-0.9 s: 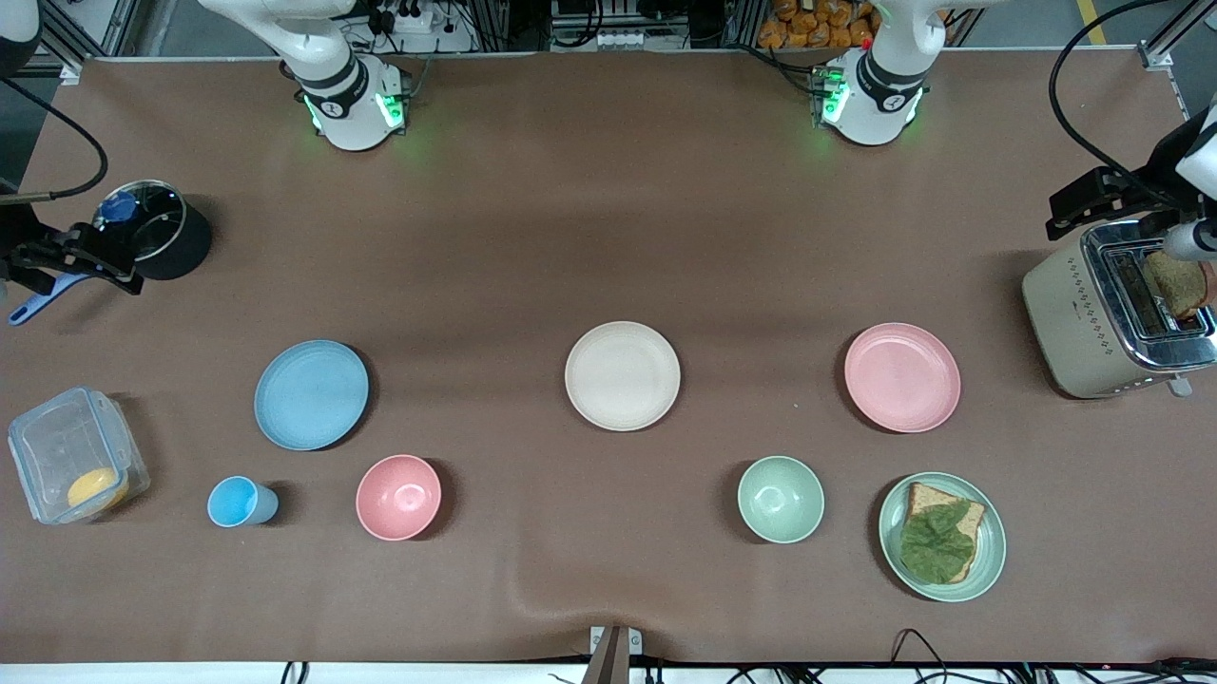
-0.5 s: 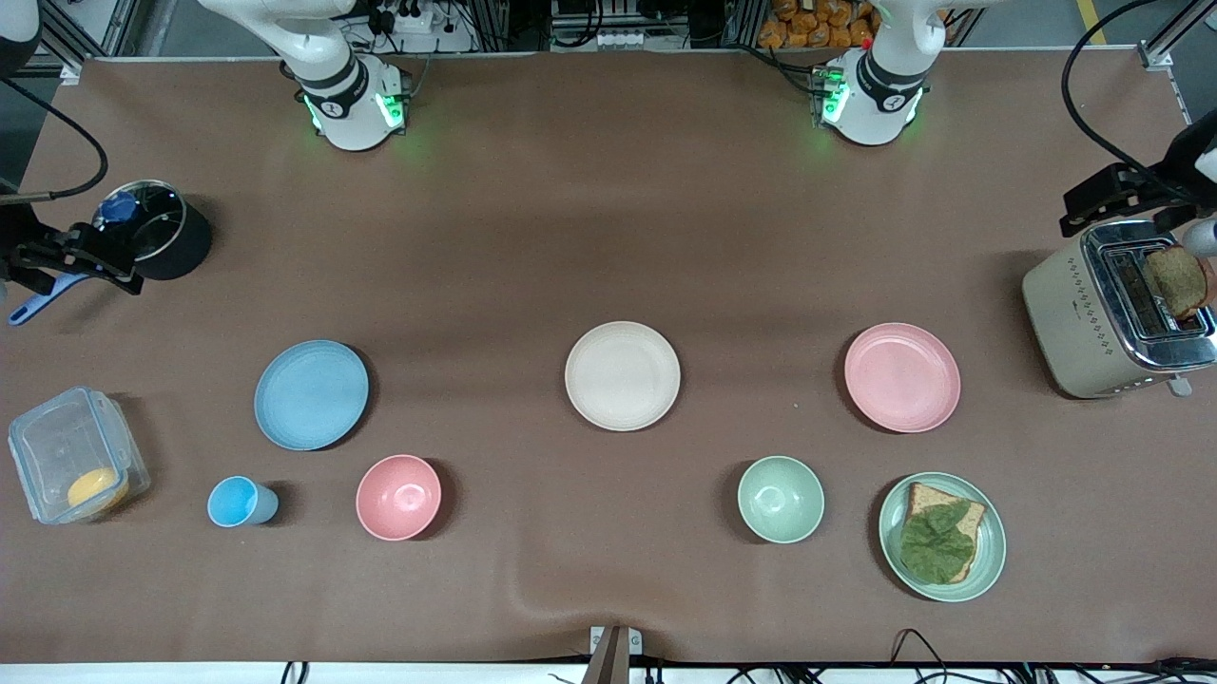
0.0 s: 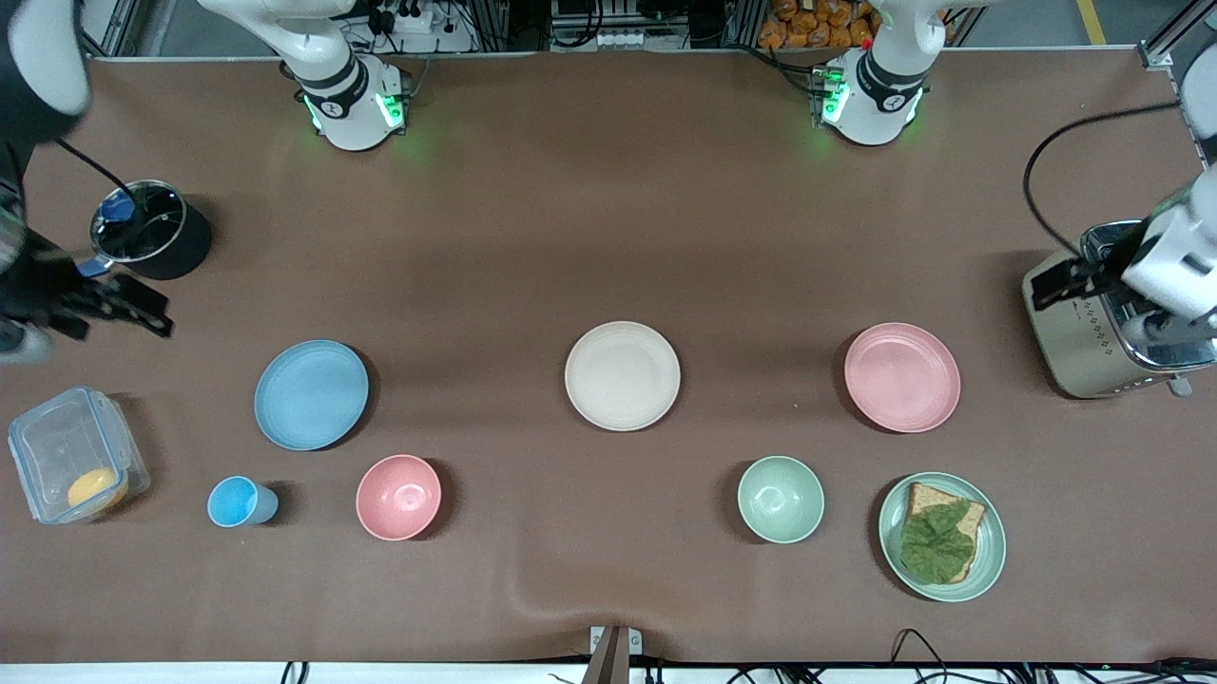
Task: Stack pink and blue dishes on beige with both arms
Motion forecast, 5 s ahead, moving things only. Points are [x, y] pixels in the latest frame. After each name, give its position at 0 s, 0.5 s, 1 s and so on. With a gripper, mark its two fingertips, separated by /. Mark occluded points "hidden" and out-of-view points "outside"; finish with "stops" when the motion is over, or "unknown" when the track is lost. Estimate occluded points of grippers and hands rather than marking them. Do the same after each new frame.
pink plate: [901, 376] [901, 376] [901, 376] [902, 376] [896, 379] [876, 388] [775, 381] [641, 349] [634, 359] [627, 369] [624, 372]
blue plate: [312, 395] [312, 395] [312, 395] [312, 395] [313, 395] [316, 395] [317, 407] [323, 408] [364, 393] [404, 378] [496, 362]
robot's left gripper: [1037, 308]/[1111, 302] [967, 346]/[1023, 340] [942, 358]/[991, 351] [941, 359]/[976, 354] [951, 360]/[965, 358] [954, 376]/[956, 376] [823, 376]/[825, 376] [691, 333]/[693, 332] [677, 335]/[679, 335] [675, 351]/[677, 350] [662, 366]/[687, 359]
robot's right gripper: [93, 337]/[170, 334] [213, 402]/[276, 396] [199, 393]/[255, 393] [218, 397]/[272, 398] [237, 398]/[285, 401] [254, 399]/[283, 401] [266, 402]/[267, 402] [258, 408]/[260, 408] [249, 395]/[250, 395] [321, 375]/[322, 375] [438, 357]/[439, 357]

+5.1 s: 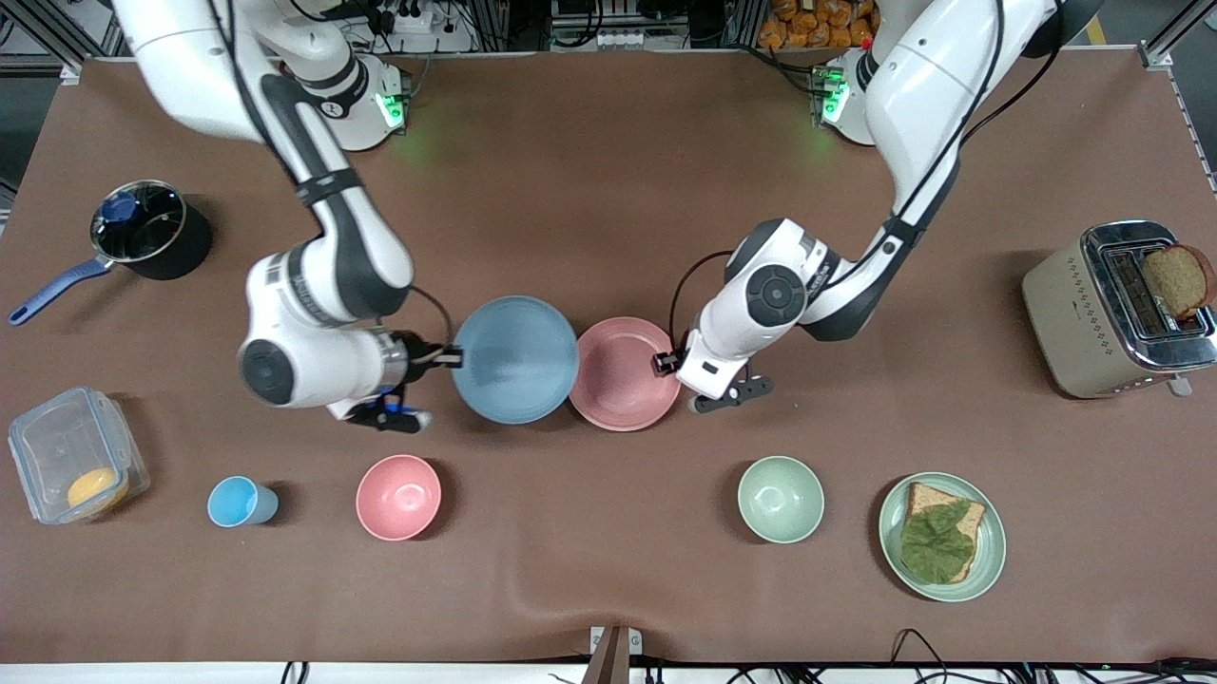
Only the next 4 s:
blue plate: [515, 359] [572, 352] [607, 352] [616, 359] [625, 360] [624, 371] stops
robot's left gripper: [663, 372]/[693, 363] [813, 393]/[873, 376] [952, 340]/[1025, 326] [1016, 286]/[1098, 273] [1032, 283]/[1114, 272] [1033, 283]/[1116, 272] [1033, 282]/[1116, 272] [1017, 273]/[1096, 264] [1020, 262]/[1098, 252]
robot's right gripper: [456, 350]/[457, 350] [514, 336]/[516, 336] [552, 332]/[553, 332] [564, 339]/[565, 340] [571, 336]/[581, 339] [494, 344]/[536, 360] [306, 370]/[355, 378] [227, 341]/[289, 337] [139, 300]/[211, 290]

